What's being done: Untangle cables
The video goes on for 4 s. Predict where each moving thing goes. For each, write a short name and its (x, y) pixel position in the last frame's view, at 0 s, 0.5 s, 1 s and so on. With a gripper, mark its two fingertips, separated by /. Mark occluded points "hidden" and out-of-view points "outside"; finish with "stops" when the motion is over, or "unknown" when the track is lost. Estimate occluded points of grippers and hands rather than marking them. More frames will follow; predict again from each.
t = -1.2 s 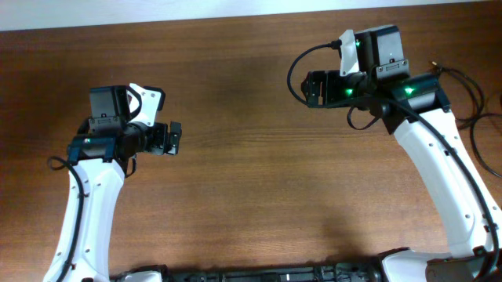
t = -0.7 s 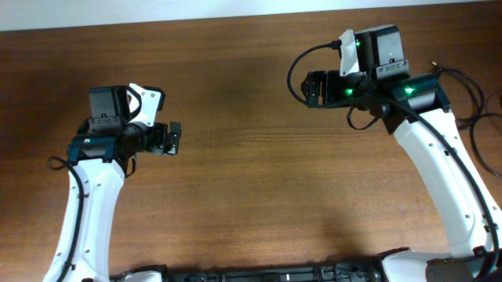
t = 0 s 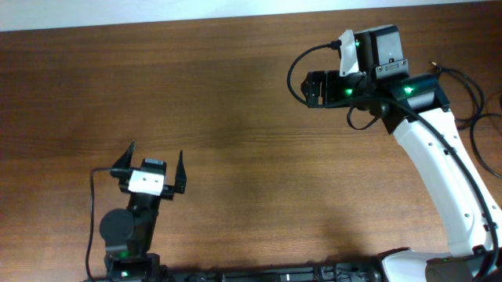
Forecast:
robot's left gripper: (137, 142)/(181, 151) (134, 163)/(177, 167) stops
robot's right gripper: (303, 88)/(342, 86) (303, 88)/(342, 86) (303, 88)/(342, 86) (303, 88)/(342, 86) (304, 72)/(343, 70) (303, 113)/(337, 104) (327, 148)/(363, 142) (350, 156)/(391, 151) (351, 156)/(393, 149)

